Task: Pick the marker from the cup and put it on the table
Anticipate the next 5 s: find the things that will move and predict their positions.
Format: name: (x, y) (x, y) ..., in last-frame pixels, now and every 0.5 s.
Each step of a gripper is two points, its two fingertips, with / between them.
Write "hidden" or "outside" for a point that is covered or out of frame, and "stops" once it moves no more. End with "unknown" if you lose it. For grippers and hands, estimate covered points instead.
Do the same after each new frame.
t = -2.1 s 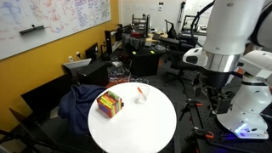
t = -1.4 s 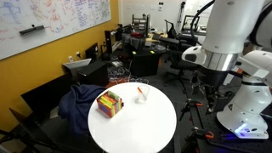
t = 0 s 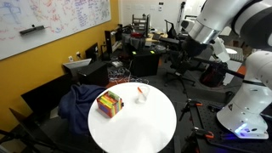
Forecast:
gripper: (175, 65)/(174, 76) (173, 56)/(169, 64) (170, 51)/(166, 59) (165, 54)/(162, 63) (162, 59)/(160, 67) (162, 62)/(160, 70) (162, 63)/(160, 71) (161, 62)/(158, 70) (156, 63)/(153, 70) (150, 67)/(148, 75) (148, 72)/(146, 79)

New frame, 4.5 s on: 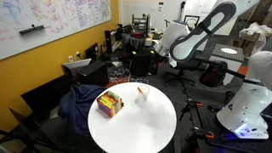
gripper: (150, 68)/(148, 75) (148, 72)/(146, 80) (146, 76)/(144, 83) (144, 80)/(143, 86) (142, 82)/(142, 87) (142, 84)/(142, 88) (143, 85)/(142, 90) (142, 86)/(141, 90) (141, 87)/(141, 91) (141, 88)/(140, 92) (140, 89)/(139, 91)

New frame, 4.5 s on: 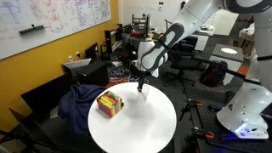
marker with orange cap: (142, 93) (142, 93) (142, 94) (142, 94) (144, 93) (146, 91) (146, 88) (146, 85) (145, 81) (144, 78) (143, 77)
gripper: (141, 88)/(140, 92) (140, 89)/(139, 91) (140, 90)/(139, 91) (140, 91)/(140, 92) (143, 90)/(142, 91) (144, 87)/(144, 89) (144, 84)/(144, 86) (145, 80)/(144, 82) (145, 77)/(144, 79) (144, 74)/(143, 76) (142, 73)/(141, 75)

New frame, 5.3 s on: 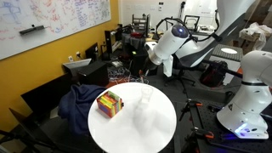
marker with orange cap: (142, 77) (139, 79) (134, 82) (130, 87) (127, 92) (118, 99) (111, 104) (110, 109) (114, 114) (116, 118) (119, 119)
gripper: (141, 74)/(140, 76) (138, 75)/(137, 77) (133, 79)/(133, 82) (129, 87)/(128, 90) (126, 89)/(125, 92) (115, 94)/(114, 97) (108, 100)/(108, 103) (108, 104)/(107, 107) (111, 110)/(110, 113) (112, 114)/(111, 116) (115, 114)/(114, 116)

